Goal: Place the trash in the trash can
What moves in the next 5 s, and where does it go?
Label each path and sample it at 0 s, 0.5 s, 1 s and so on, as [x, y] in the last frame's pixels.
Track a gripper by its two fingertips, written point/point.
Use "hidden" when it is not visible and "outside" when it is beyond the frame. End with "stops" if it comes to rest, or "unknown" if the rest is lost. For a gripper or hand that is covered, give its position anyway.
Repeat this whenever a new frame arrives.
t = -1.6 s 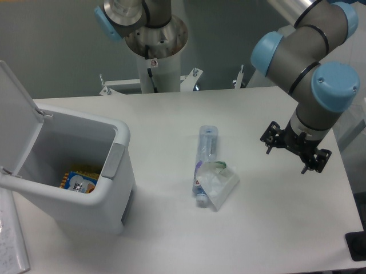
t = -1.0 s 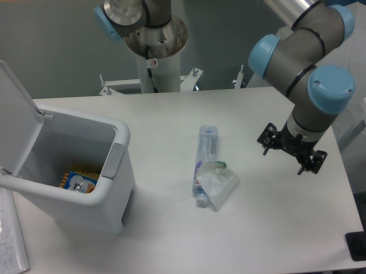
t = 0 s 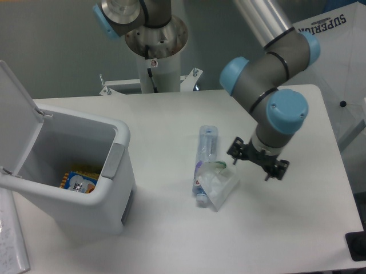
white plastic bag: [218, 183] [220, 188] [224, 192] [232, 194] [232, 200] [222, 211] [185, 186] [143, 179] [100, 172] [57, 164] [77, 178]
gripper: [268, 181]/[238, 166] [239, 170]/[213, 152] [229, 183]/[211, 172] [222, 179]/[222, 179] [230, 177]/[230, 177] [207, 195]/[207, 195] [170, 166]/[170, 166] [87, 137]/[87, 137] [38, 128]/[38, 128] [62, 139]/[23, 108] [111, 152]/[71, 126]

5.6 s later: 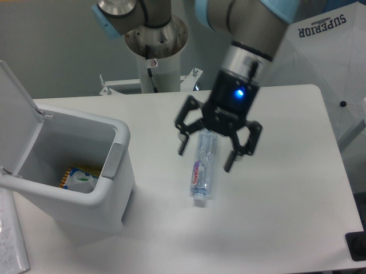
clear plastic bottle: [204, 165] [204, 165] [204, 165] [204, 165] hidden hidden hidden [206, 184] [195, 204] [154, 192] [95, 162]
gripper: [230, 168]/[188, 154] [250, 200]/[213, 192] [231, 203]/[199, 195] [222, 207]/[192, 199] [212, 206]/[184, 198] [203, 197]/[191, 194] [199, 199]/[199, 199] [202, 214]/[202, 214] [196, 244]/[196, 244] [152, 207]/[152, 207] [79, 147]/[79, 147]

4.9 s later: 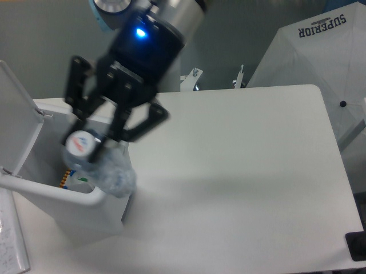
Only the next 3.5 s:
clear plastic bottle: [101, 164] [45, 147] [50, 157] [65, 160] [80, 161] [96, 161] [99, 162] [99, 162]
gripper: [88, 151]/[88, 151] [8, 128]/[8, 128] [21, 146]/[10, 136] [76, 158]/[34, 122] [185, 155]/[137, 128] [259, 176]/[213, 156] [293, 183]/[250, 173] [297, 172]/[261, 156]

